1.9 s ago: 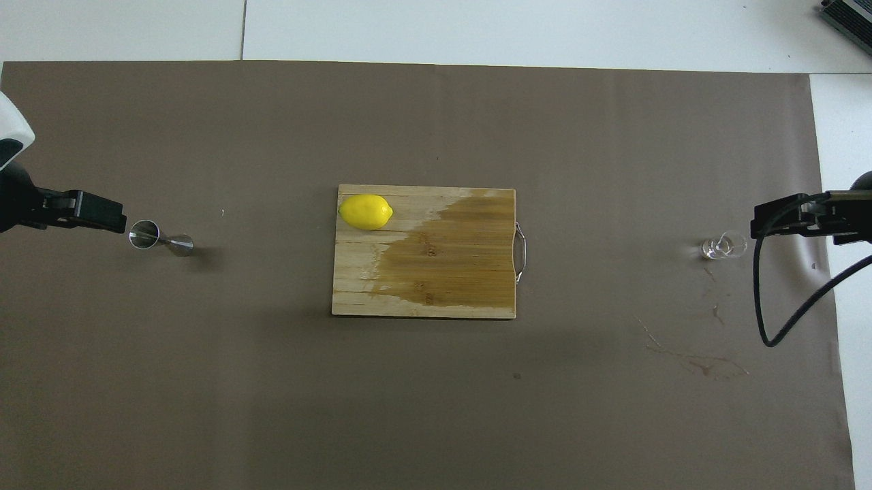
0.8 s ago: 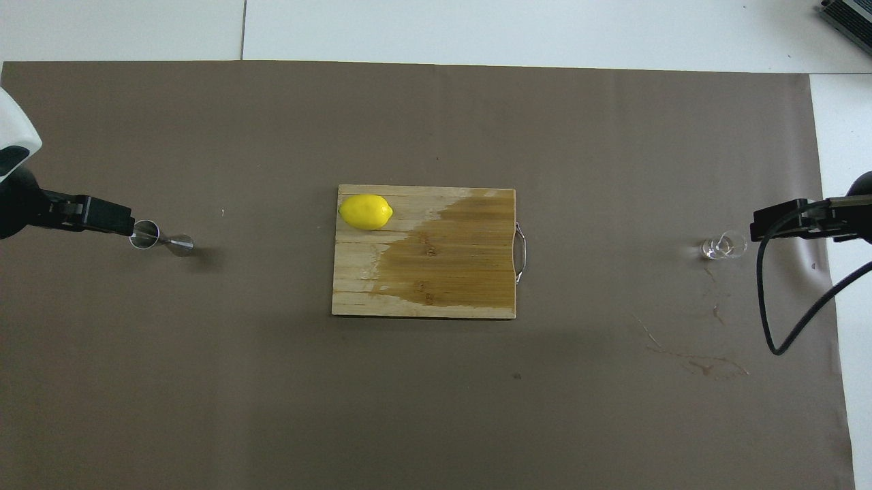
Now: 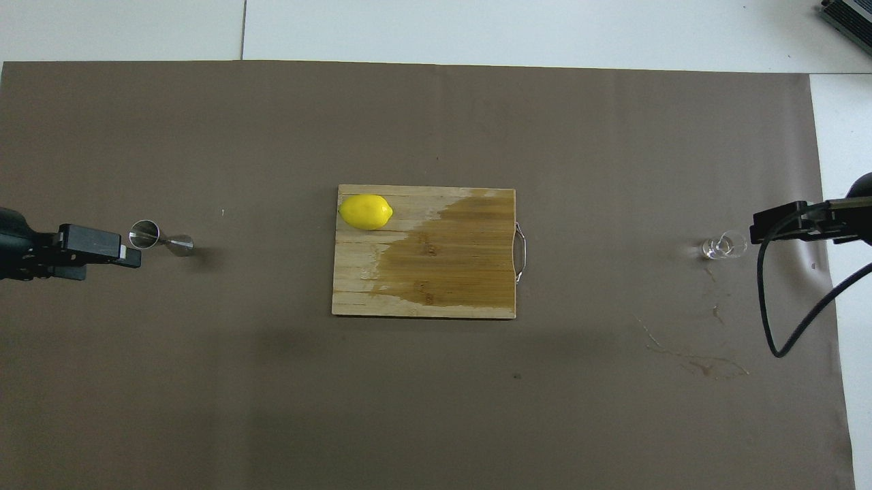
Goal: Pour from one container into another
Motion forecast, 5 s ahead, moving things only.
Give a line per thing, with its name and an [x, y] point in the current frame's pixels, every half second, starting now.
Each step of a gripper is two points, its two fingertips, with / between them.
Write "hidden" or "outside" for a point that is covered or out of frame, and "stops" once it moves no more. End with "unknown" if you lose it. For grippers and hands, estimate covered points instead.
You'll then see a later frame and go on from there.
robot's left gripper: [135, 258]/[83, 270] [122, 255]/[87, 281] [124, 240]/[103, 289] [123, 237]/[105, 294] [103, 218]/[87, 282] [98, 188]/[82, 251] [100, 188]/[82, 250] [110, 194]/[92, 253] [121, 203]/[106, 259] [132, 200]/[121, 253] [139, 197]/[130, 249]

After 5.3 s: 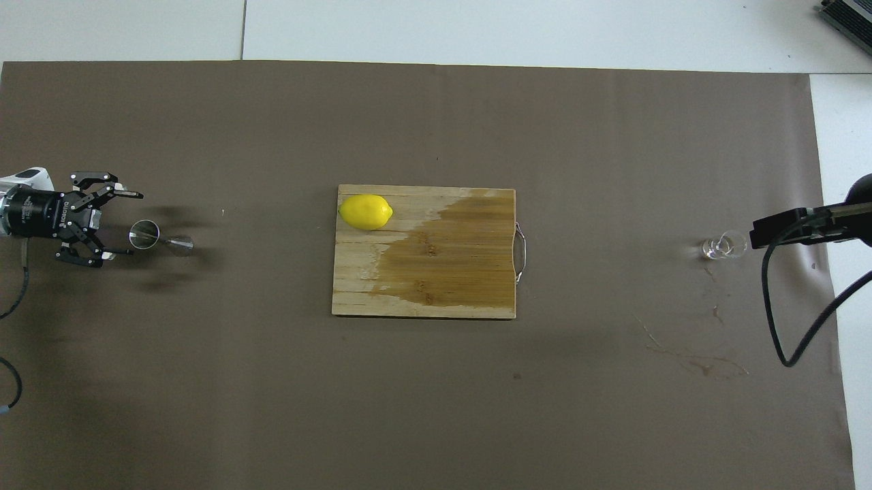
robot's left gripper: [142, 200]/[133, 251] [147, 202]/[138, 253] [157, 210]/[148, 260] [157, 210]/[148, 261] [155, 214]/[145, 264] [154, 214]/[143, 265] [153, 215]/[143, 266] [155, 220]/[146, 263] [157, 224]/[149, 260] stops

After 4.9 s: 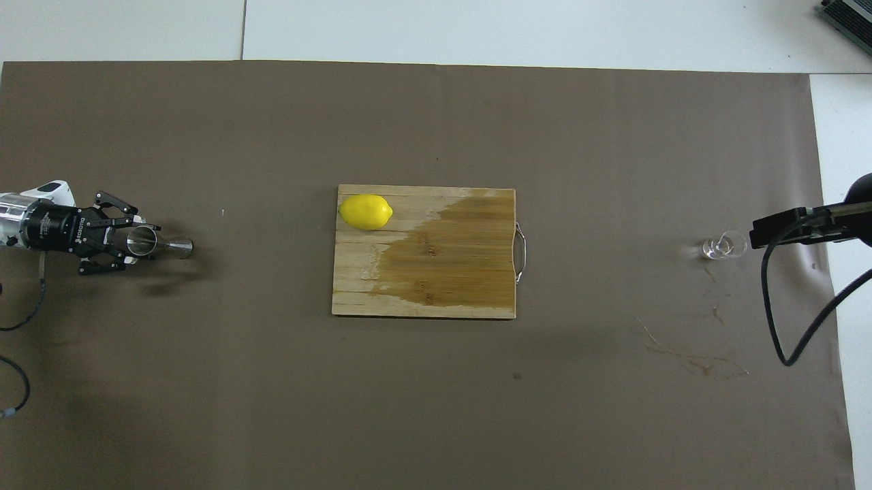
metal jigger: [157, 244] [153, 241] [185, 223] [250, 223] [311, 227] [361, 239] [405, 236] [415, 246] [414, 250] [417, 253] [425, 256]
robot's left gripper: [157, 230]/[152, 255] [154, 225]/[147, 251] [183, 209]/[175, 236] [254, 207]/[245, 233] [318, 212]/[310, 239] [370, 223]/[364, 250] [412, 221]/[409, 248] [421, 231]/[419, 257] [422, 237]/[422, 263] [433, 243]/[433, 268] [429, 242]/[429, 266]

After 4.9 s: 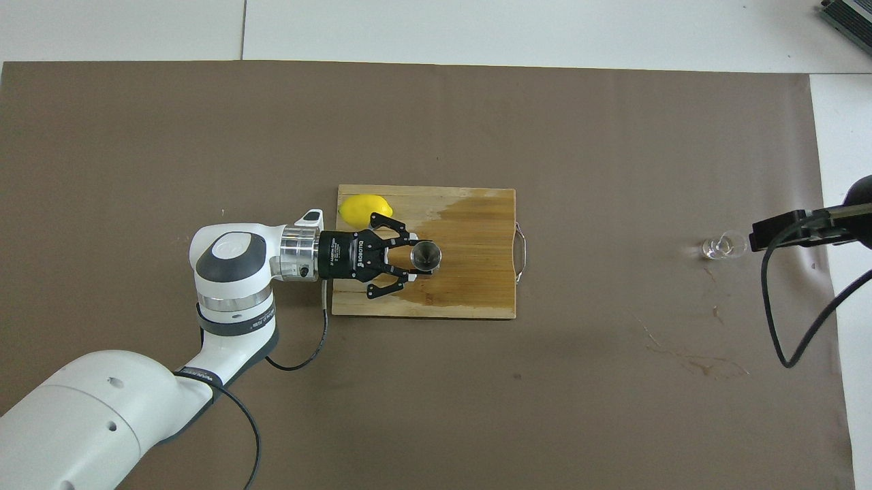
robot's left gripper: [429, 241]/[429, 266] [430, 242]/[429, 267] [423, 230]/[422, 280] [422, 229]/[421, 281] [413, 226]/[413, 277] [396, 225]/[395, 277] [328, 208]/[322, 261] [272, 190]/[256, 244] [212, 190]/[182, 240] [197, 183]/[150, 210] [182, 167]/[123, 178]
robot's right gripper: [833, 236]/[757, 242] [833, 236]/[757, 242] [833, 236]/[758, 242] [836, 235]/[761, 243] [855, 233]/[782, 246] [862, 230]/[799, 252] [856, 213]/[818, 249] [825, 192]/[803, 231] [812, 207]/[804, 251] [779, 212]/[777, 258] [744, 218]/[744, 263]

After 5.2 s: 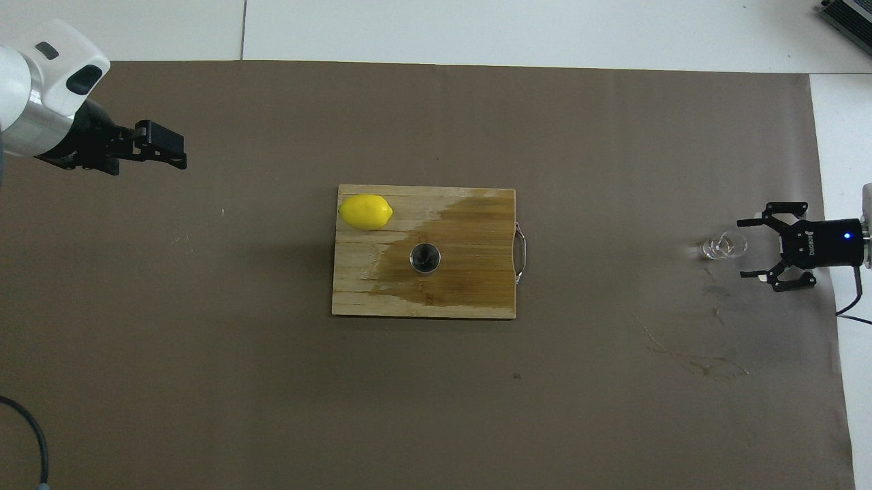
clear shot glass: [723, 246] [723, 246] [723, 246] [723, 251] [724, 255] [725, 249] [728, 228] [710, 191] [666, 184] [539, 187] [484, 223]
robot's left gripper: [181, 158]/[118, 164] [174, 156]/[108, 152] [131, 201]/[62, 200] [90, 231]/[15, 232] [100, 240]/[24, 240] [135, 247]/[59, 252] [83, 236]/[8, 246] [88, 248]/[17, 255] [94, 255]/[21, 260] [88, 276]/[12, 281] [78, 284]/[0, 288]
robot's right gripper: [737, 224]/[740, 270] [728, 230]/[733, 276] [723, 233]/[728, 278] [721, 236]/[725, 273] [718, 242]/[720, 266] [721, 236]/[722, 260] [725, 213]/[725, 238] [700, 177]/[699, 203] [629, 160]/[629, 188] [547, 169]/[547, 198] [488, 206]/[489, 236]

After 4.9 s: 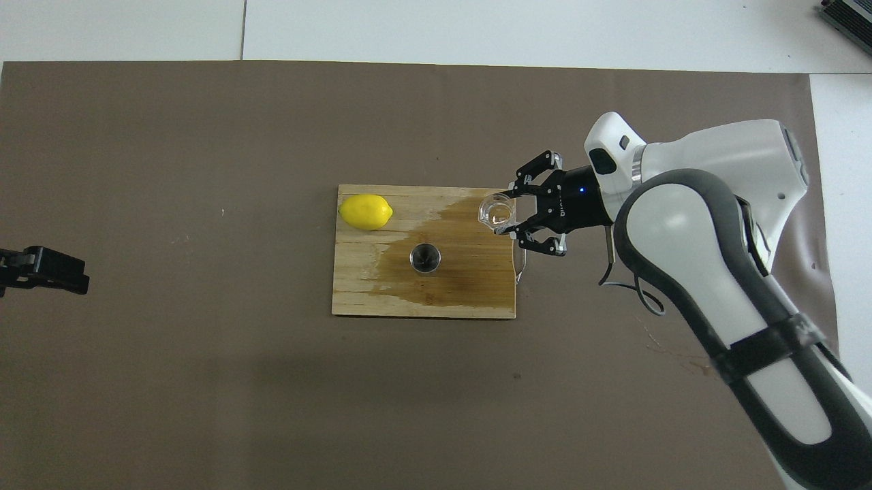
clear shot glass: [497, 211] [453, 251] [448, 262] [463, 260] [463, 259] [459, 250] [452, 246] [453, 246] [448, 246] [446, 250] [439, 259]
robot's left gripper: [79, 284]/[1, 288] [76, 277]/outside [75, 263]/outside stops
robot's right gripper: [505, 196]/[506, 225] [456, 235]/[457, 264] [461, 252]/[462, 281] [470, 248]/[469, 277] [469, 249]/[466, 278] [468, 236]/[464, 264] [464, 237]/[457, 264] [467, 237]/[460, 264] [463, 234]/[455, 262] [463, 242]/[454, 269] [460, 248]/[450, 275]

